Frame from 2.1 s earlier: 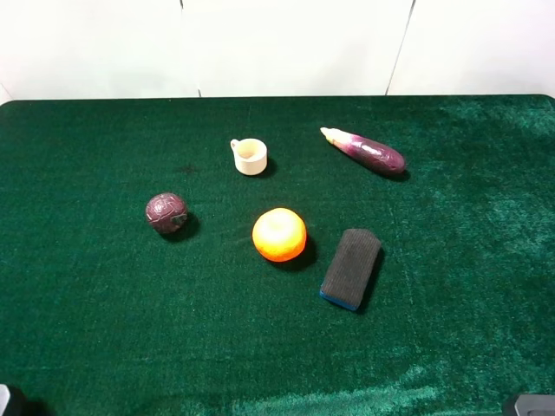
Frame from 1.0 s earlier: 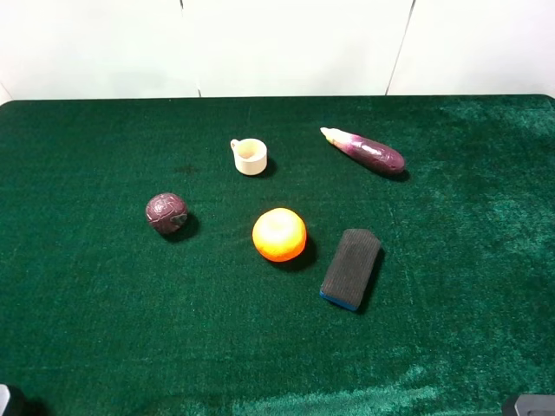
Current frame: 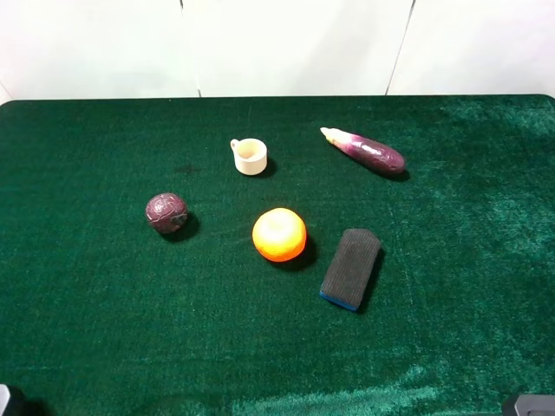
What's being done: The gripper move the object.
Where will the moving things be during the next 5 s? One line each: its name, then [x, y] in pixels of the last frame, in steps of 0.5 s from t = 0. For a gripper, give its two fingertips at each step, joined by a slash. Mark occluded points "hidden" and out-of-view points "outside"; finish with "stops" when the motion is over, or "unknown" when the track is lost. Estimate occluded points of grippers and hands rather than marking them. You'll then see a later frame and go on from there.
purple eggplant: [366, 152] [366, 152] [366, 152] [366, 152] [366, 152] [366, 152] [367, 152] [369, 152] [371, 151] [372, 132] [346, 117]
black robot gripper: outside [491, 124]/[487, 115] [438, 106]/[434, 99] [380, 121]/[390, 111] [369, 140]/[387, 124] [357, 159]/[384, 137] [357, 167]/[382, 144] [364, 168]/[380, 147] [369, 167]/[381, 147] [368, 147]/[381, 127] [339, 131]/[355, 111]

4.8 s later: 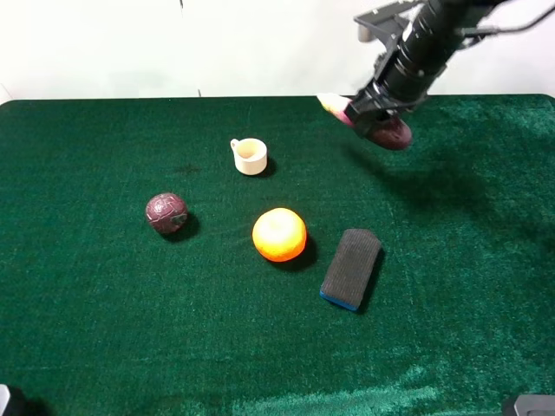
purple eggplant: [367, 121] [323, 112] [268, 132] [210, 159] [160, 188] [117, 217] [101, 245] [106, 263] [113, 267] [120, 270] [120, 272]
black robot gripper: [362, 136]/[376, 116] [315, 125]/[332, 105] [256, 146]/[277, 124] [195, 174]/[218, 150] [142, 203]/[168, 179] [106, 237]/[129, 211] [94, 264]/[114, 238] [102, 280]/[119, 254] [110, 285]/[126, 258] [118, 289]/[132, 262] [108, 281]/[120, 257]

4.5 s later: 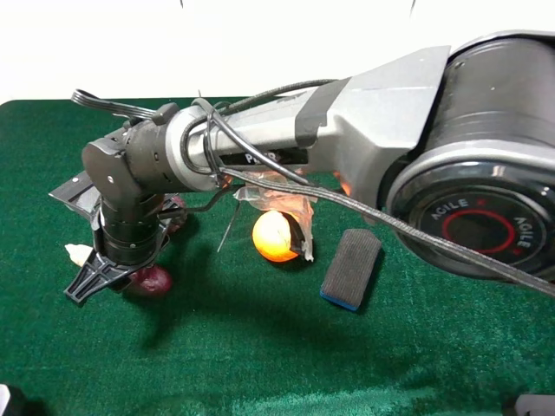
black robot gripper: [118, 289]/[133, 262] [107, 280]/[120, 256] [97, 271]/[107, 251] [86, 262]/[94, 245] [158, 210]/[167, 198] [247, 168]/[253, 158] [392, 174]/[382, 155] [520, 217]/[510, 196] outside outside outside

